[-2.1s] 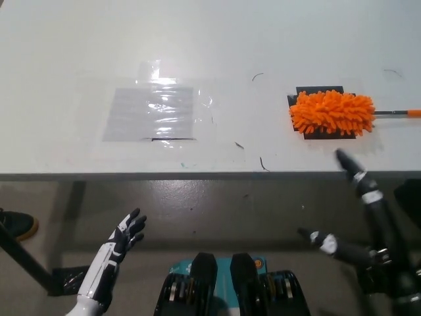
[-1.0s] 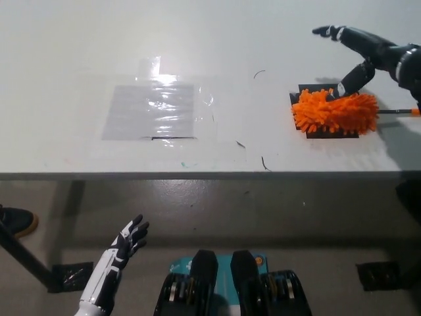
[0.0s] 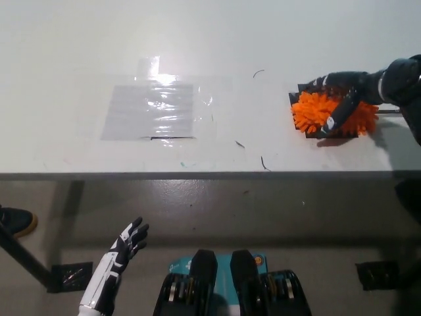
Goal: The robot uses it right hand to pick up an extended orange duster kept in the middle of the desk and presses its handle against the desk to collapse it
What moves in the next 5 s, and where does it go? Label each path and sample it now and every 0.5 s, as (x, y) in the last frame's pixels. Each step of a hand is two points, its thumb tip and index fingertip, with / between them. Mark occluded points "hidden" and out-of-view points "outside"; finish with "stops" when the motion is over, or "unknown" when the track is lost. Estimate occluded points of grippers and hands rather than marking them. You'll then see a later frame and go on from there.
orange duster: (347, 114) (349, 115) (345, 118) (349, 110) (367, 60) (401, 6) (381, 17) (344, 22) (339, 16) (347, 12) (354, 22)
left robot hand: (120, 237)/(140, 218) (120, 236)/(140, 217) (120, 236)/(141, 217) (120, 231)/(141, 212) (119, 227)/(140, 208) (118, 229)/(138, 210) (117, 233)/(138, 214) (117, 236)/(137, 216) (117, 236)/(137, 216) (118, 234)/(139, 214) (118, 232)/(139, 212)
right robot hand: (323, 132)/(305, 88) (327, 146)/(314, 93) (321, 120)/(312, 82) (327, 107)/(315, 69) (335, 93)/(325, 54) outside outside outside outside outside outside

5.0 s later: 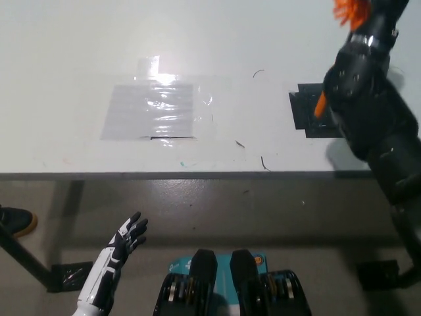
orange duster: (353, 20) (359, 53) (356, 59) (348, 39) (337, 18) (318, 44) (315, 86) stops
left robot hand: (118, 232)/(139, 213) (119, 228)/(139, 209) (119, 227)/(139, 208) (118, 226)/(138, 207) (116, 226)/(137, 207) (116, 226)/(137, 207) (116, 228)/(137, 209) (116, 232)/(137, 212) (116, 231)/(137, 212) (119, 221)/(140, 201) (122, 208)/(142, 188)
right robot hand: outside (356, 28)/(395, 5) (350, 35)/(388, 16) outside outside (294, 42)/(283, 2) (301, 95)/(282, 44) (290, 91)/(281, 39) (273, 51)/(298, 0) (303, 108)/(321, 22) (293, 252)/(320, 168)

